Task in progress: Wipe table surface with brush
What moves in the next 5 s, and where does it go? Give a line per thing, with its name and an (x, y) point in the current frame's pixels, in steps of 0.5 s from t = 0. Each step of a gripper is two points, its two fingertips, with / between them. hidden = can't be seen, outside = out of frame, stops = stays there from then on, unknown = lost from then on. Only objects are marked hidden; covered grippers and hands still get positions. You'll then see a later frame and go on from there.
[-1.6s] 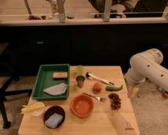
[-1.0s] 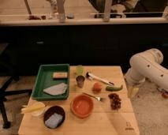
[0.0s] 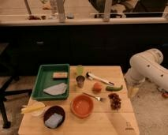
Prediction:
robot's right gripper: (130, 97)/(125, 78) (130, 97)/(125, 78) (130, 97)/(125, 78) (124, 92)/(121, 75) (119, 90)/(121, 74) (117, 89)/(120, 73) (117, 89)/(120, 73) (113, 88)/(117, 73) (111, 86)/(116, 72) (109, 84)/(115, 70) (109, 84)/(115, 70)

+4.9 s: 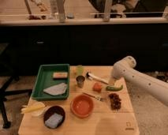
white dish brush with black bristles: (99, 79) (99, 79) (99, 79) (99, 79) (99, 79) (99, 79) (100, 78) (101, 76) (101, 75) (100, 75) (99, 74)
robot's right gripper: (109, 84)/(115, 70) (109, 84)/(114, 70) (108, 84)/(114, 71) (106, 83)/(112, 70) (106, 83)/(112, 71) (106, 85)/(112, 73) (107, 82)/(109, 77) (108, 80)/(109, 79) (108, 79)/(109, 78) (108, 77)/(108, 76) (107, 74)/(107, 74)

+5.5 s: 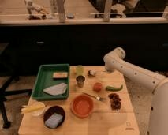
white dish brush with black bristles: (100, 73) (106, 72) (109, 71) (105, 73) (110, 74) (109, 73) (106, 73) (109, 76) (108, 74) (105, 72) (102, 76)
robot's right gripper: (107, 72)/(108, 71) (113, 71)/(113, 70) (116, 69)/(116, 68) (111, 72)/(111, 71) (118, 73)/(118, 72) (118, 72)/(119, 71) (113, 74)/(113, 73) (116, 76)/(117, 75) (119, 74)/(119, 73) (114, 74)/(114, 73) (111, 75)/(111, 74)

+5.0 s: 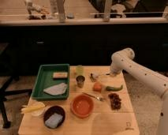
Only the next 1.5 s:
white dish brush with black bristles: (102, 76) (109, 75) (111, 73) (106, 71)
robot's right gripper: (111, 75)/(111, 74) (117, 75)/(117, 74) (120, 73)/(120, 72) (115, 72)/(115, 72)

